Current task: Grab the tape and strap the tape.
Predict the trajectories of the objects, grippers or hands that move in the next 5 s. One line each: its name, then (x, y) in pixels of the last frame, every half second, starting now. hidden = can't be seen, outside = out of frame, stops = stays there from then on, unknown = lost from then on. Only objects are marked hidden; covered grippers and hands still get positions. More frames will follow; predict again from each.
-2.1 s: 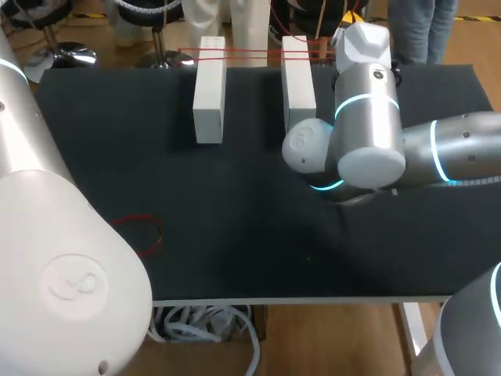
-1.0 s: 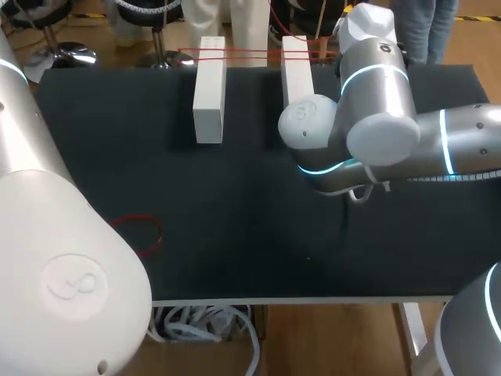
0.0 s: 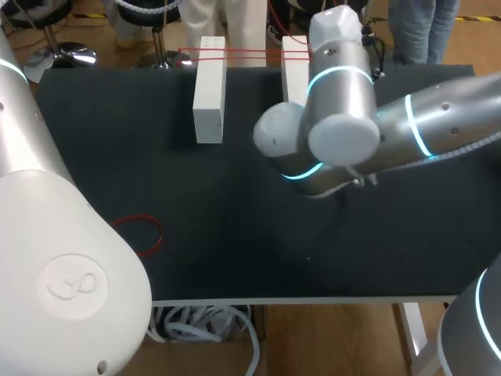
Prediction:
robot's right gripper: (340, 14) outside outside outside outside outside outside outside outside outside outside

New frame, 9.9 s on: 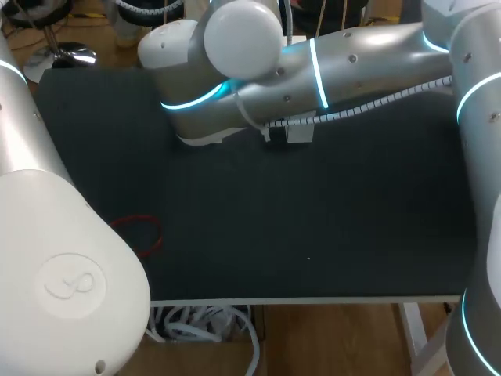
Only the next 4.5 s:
red loop band: hidden hidden hidden hidden hidden hidden hidden hidden (225, 17) (203, 52)
robot's left gripper: outside outside outside outside outside outside outside (242, 12) (212, 21) (173, 41)

